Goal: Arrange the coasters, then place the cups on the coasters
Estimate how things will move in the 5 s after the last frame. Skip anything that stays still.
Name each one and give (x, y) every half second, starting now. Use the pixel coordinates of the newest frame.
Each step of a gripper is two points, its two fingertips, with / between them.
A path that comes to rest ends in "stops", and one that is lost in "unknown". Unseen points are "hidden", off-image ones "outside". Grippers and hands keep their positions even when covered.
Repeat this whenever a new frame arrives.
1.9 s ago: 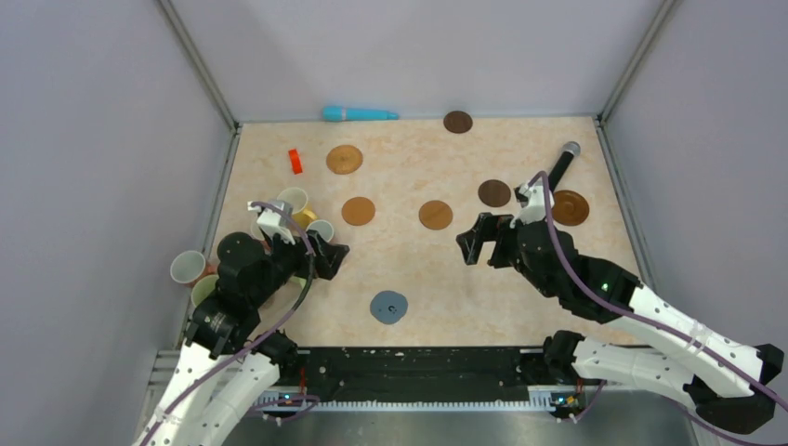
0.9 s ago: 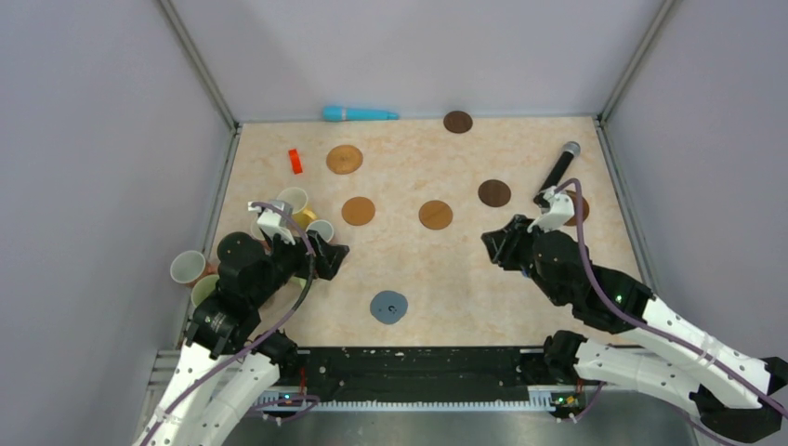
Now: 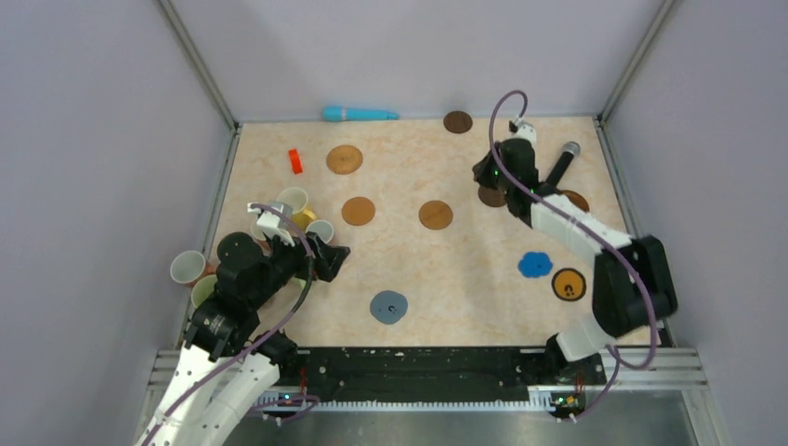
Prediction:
dark brown coaster: (458, 122) (458, 122) (458, 122) (457, 122) (456, 121) (456, 122) (457, 123) (451, 130) (442, 149) (444, 158) (445, 160)
robot's left gripper: (318, 242)/(348, 247) (318, 241)/(348, 247) (318, 241)/(348, 247) (318, 241)/(348, 247) (318, 241)/(348, 247) (318, 241)/(348, 247) (318, 241)/(348, 247) (317, 241)/(347, 247) (317, 241)/(347, 247) (318, 242)/(349, 247) (313, 224)/(345, 223)
robot's right gripper: (475, 166)/(476, 167) (459, 131)/(459, 132) (462, 127)/(463, 128) (463, 133)/(463, 134) (458, 120)/(458, 121) (460, 125)/(460, 125) (462, 129)/(462, 129) (452, 139)/(452, 140) (445, 158)/(445, 158) (445, 167)/(446, 167) (447, 164)/(450, 165)

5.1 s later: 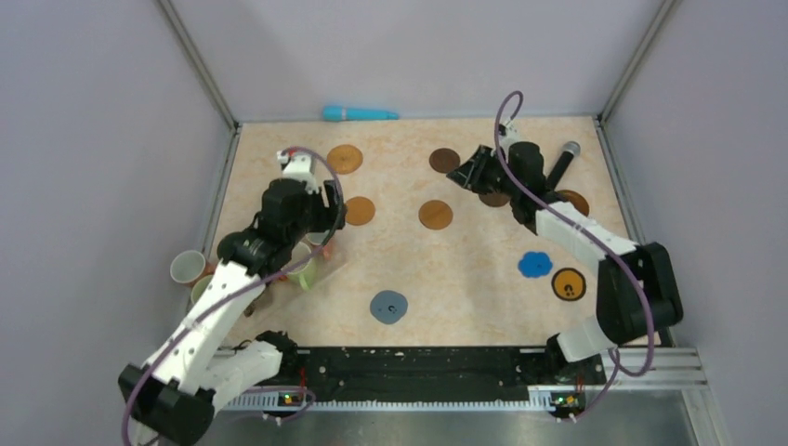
light wooden ringed coaster: (345, 159) (345, 159) (345, 159) (345, 159) (347, 160) (354, 161) (389, 164) (400, 160) stops
robot's left gripper: (318, 208)/(345, 207) (345, 151)/(345, 151) (344, 150)/(344, 150) (348, 159)/(348, 159) (354, 160)/(354, 160) (361, 161)/(361, 161) (393, 165)/(393, 165) (407, 162)/(407, 162) (413, 161)/(413, 161) (414, 161)/(416, 160) (398, 149)/(421, 140)
robot's right gripper: (448, 174)/(453, 175) (453, 215)/(476, 211) (456, 213)/(480, 210) (457, 214)/(481, 212) (458, 213)/(483, 211) (459, 212)/(484, 210) (461, 212)/(486, 211) stops

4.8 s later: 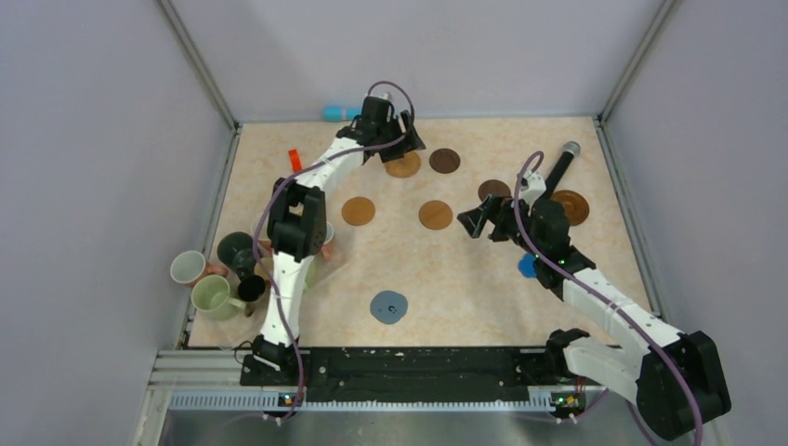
robot's left gripper: (403, 155)/(424, 146) (360, 156)/(393, 153) (312, 229)/(347, 233) (298, 231)/(335, 234) (293, 230)/(331, 232) (287, 229)/(325, 230) stops
robot's right gripper: (460, 214)/(487, 214) (465, 215)/(494, 218) (460, 209)/(475, 210) (428, 174)/(437, 176) (403, 166)/(410, 168) (409, 164)/(414, 166) (410, 167)/(416, 169) (415, 158)/(423, 159) (478, 175)/(485, 177) (487, 186)/(493, 188) (478, 193)/(481, 194)

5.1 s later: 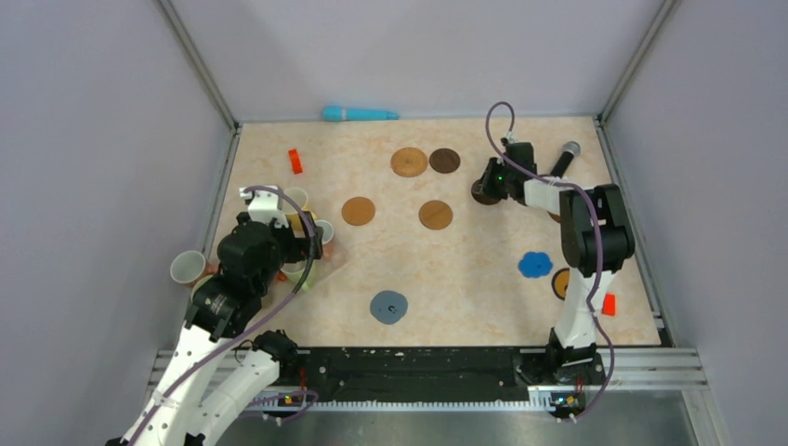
dark brown coaster: (486, 191) (476, 191) (471, 190) hidden hidden hidden hidden hidden (469, 190) stops
orange-brown wooden coaster: (435, 214) (435, 214) (435, 214) (435, 214) (435, 214) (435, 214) (434, 213) (431, 207) (428, 198) stops
robot's right gripper: (473, 191)/(475, 192) (460, 184)/(462, 185) (457, 182)/(459, 183) (455, 184)/(457, 185) (434, 206)/(436, 207) (434, 219)/(436, 219) (429, 209)/(431, 210) (426, 195)/(428, 195) (426, 186)/(428, 186) (428, 183)/(430, 183) (421, 185)/(423, 185)

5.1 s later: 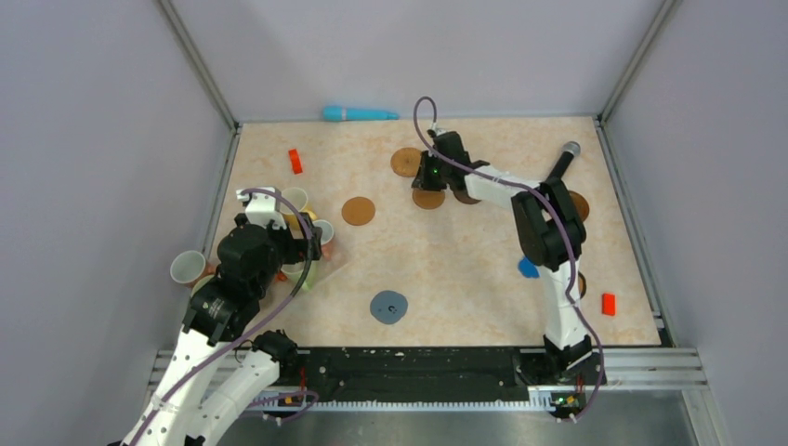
orange-brown wooden coaster: (358, 211) (358, 211) (358, 211) (359, 210) (367, 206) (385, 200) (388, 198) (389, 197) (391, 197) (393, 196) (388, 187)
robot's right gripper: (412, 186)/(414, 186) (376, 198)/(378, 198) (363, 211)/(365, 211) (368, 206)/(369, 206) (377, 201)/(379, 201) (396, 193)/(397, 193) (400, 191)/(401, 191) (400, 191)/(401, 191) (402, 190)/(403, 190) (398, 185)/(399, 185) (386, 176)/(387, 176)

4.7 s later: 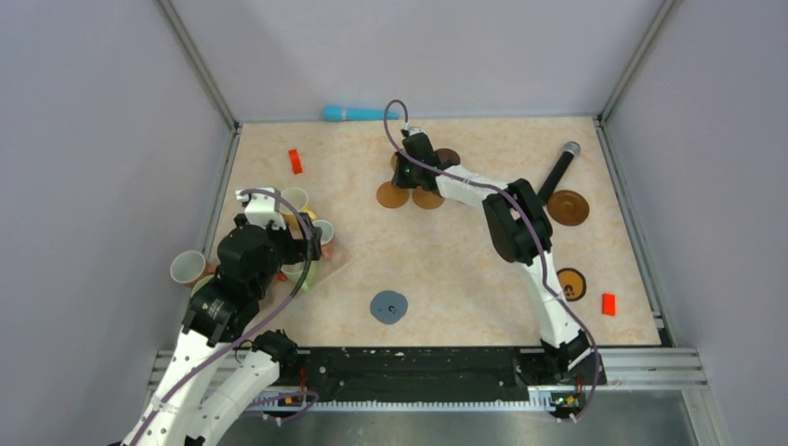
orange-brown wooden coaster: (393, 195) (386, 183) (381, 176) (378, 171) (378, 171) (378, 171) (371, 168) stops
robot's right gripper: (394, 183)/(394, 183) (382, 172)/(383, 172) (375, 165)/(376, 165) (375, 160)/(377, 160) (381, 162)/(395, 164) (382, 178)/(397, 180) (370, 172)/(384, 174) (375, 174)/(389, 176) (429, 182)/(446, 186) (454, 196)/(467, 201) (459, 195)/(470, 201)

